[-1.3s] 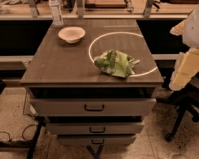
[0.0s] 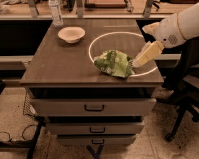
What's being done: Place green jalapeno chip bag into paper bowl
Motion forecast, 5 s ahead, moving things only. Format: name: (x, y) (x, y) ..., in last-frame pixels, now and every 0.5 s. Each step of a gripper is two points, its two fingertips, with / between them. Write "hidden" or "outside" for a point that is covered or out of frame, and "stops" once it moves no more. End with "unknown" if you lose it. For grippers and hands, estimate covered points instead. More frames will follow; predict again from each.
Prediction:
green jalapeno chip bag: (116, 63) (116, 63) (116, 63) (112, 62) (107, 62) (105, 60) (104, 59) (101, 53) (95, 37) (91, 27) (85, 19)
white robot gripper with yellow fingers: (135, 65)/(143, 29) (128, 66)/(137, 36) (122, 71)/(131, 44) (114, 70)/(122, 52) (112, 67)/(118, 56) (110, 65)/(116, 55) (109, 62)/(114, 54) (107, 55)/(110, 48) (101, 39)/(105, 32) (97, 29)/(100, 23) (90, 20)/(94, 15)

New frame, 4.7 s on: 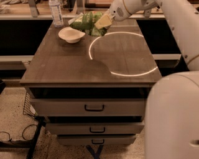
green jalapeno chip bag: (90, 24) (83, 19) (80, 18) (77, 17) (74, 16) (71, 19) (66, 24) (67, 24) (67, 25) (67, 26) (67, 28)
white robot gripper with yellow fingers: (95, 25)/(99, 19) (88, 20)/(92, 15) (85, 19)/(89, 14) (81, 19)/(85, 13) (78, 18)/(82, 13) (75, 21)/(79, 16) (70, 25)/(74, 20) (70, 26)/(74, 20) (70, 26)/(74, 21) (70, 27)/(74, 21) (68, 30)/(73, 20)

